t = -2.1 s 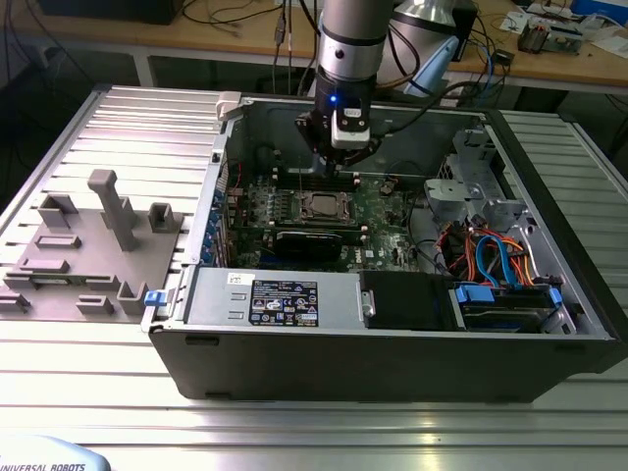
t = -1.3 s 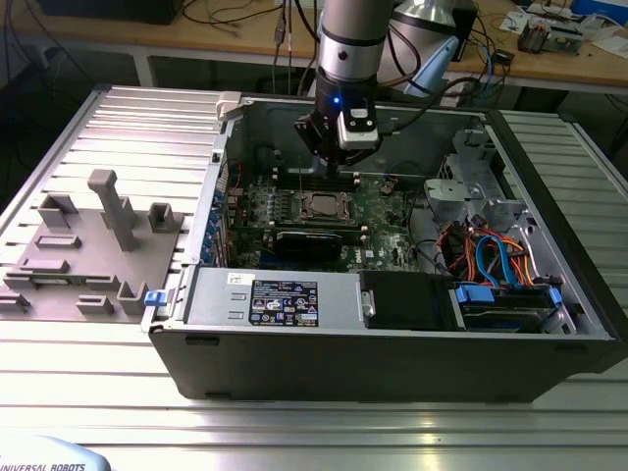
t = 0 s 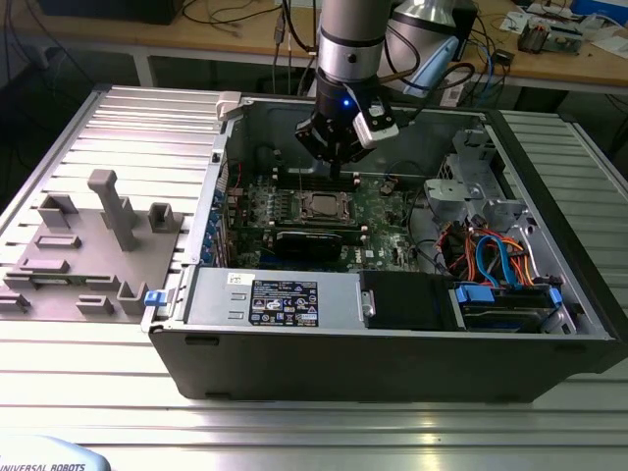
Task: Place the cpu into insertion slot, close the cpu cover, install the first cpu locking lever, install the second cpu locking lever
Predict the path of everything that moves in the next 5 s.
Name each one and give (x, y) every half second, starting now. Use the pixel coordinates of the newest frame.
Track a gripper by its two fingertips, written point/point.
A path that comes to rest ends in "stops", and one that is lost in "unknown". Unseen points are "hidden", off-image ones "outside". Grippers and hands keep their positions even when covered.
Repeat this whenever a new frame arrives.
gripper: (334, 178)/(334, 178) (334, 178)/(334, 178) (334, 178)/(334, 178) (334, 178)/(334, 178) (333, 178)/(333, 178) (327, 178)/(326, 178) (315, 177)/(315, 177) (301, 177)/(301, 177) (291, 176)/(291, 176) (291, 173)/(290, 173) (291, 169)/(290, 169)

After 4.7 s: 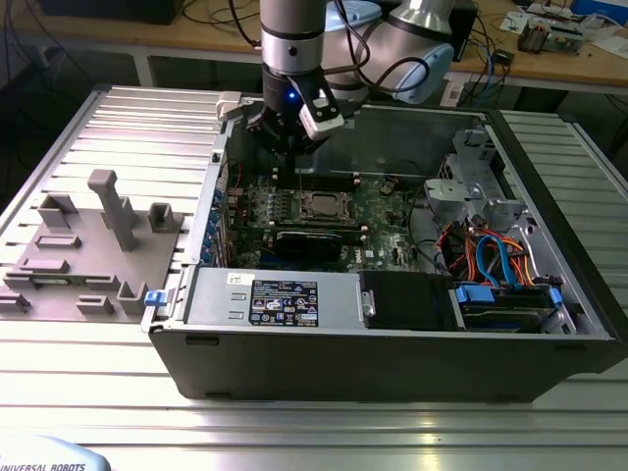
metal CPU locking lever: (300, 175) (300, 175) (301, 175) (305, 176) (311, 178) (315, 180) (319, 183) stops
gripper: (291, 171)/(290, 171) (291, 168)/(291, 168) (294, 167)/(294, 167) (299, 166)/(299, 166) (303, 167)/(303, 167) (304, 167)/(303, 167) (304, 167)/(303, 167) (304, 167)/(303, 166) (304, 165)/(303, 165) (305, 166)/(305, 166) (308, 169)/(307, 169)

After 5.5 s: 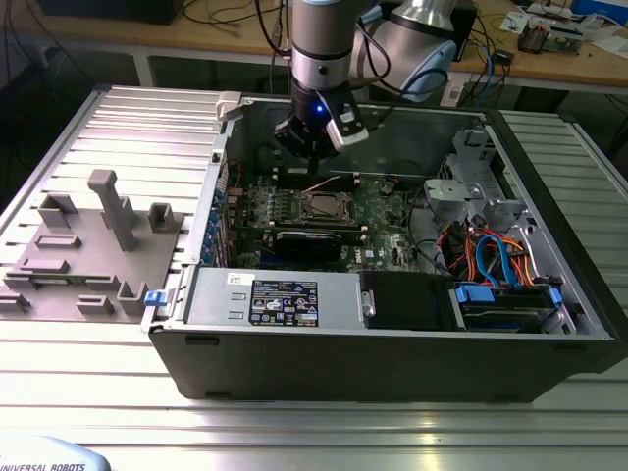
gripper: (313, 172)/(312, 172) (314, 173)/(313, 173) (314, 173)/(313, 173) (315, 174)/(315, 174) (319, 175)/(319, 175) (322, 176)/(321, 176) (325, 177)/(324, 177) (327, 177)/(326, 177) (330, 178)/(329, 178) (334, 183)/(334, 183) (334, 184)/(334, 184)

